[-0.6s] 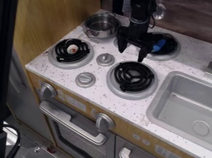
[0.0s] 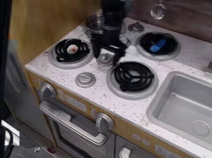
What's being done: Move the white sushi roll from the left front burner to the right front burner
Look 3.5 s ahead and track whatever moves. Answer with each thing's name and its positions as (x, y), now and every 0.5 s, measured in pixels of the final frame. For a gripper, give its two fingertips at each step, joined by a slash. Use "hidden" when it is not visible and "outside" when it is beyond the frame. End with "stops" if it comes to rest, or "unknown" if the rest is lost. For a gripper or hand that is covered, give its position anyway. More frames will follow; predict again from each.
white sushi roll: (72, 47) (72, 47) (72, 47) (72, 47) (72, 47) (78, 47) (112, 55) (134, 67)
black robot gripper: (96, 58)/(114, 65) (85, 53)/(103, 60) (74, 49)/(93, 54) (65, 46)/(83, 50) (65, 47)/(80, 49) (72, 46)/(83, 48) (108, 52)/(118, 55) (130, 65)/(141, 68)

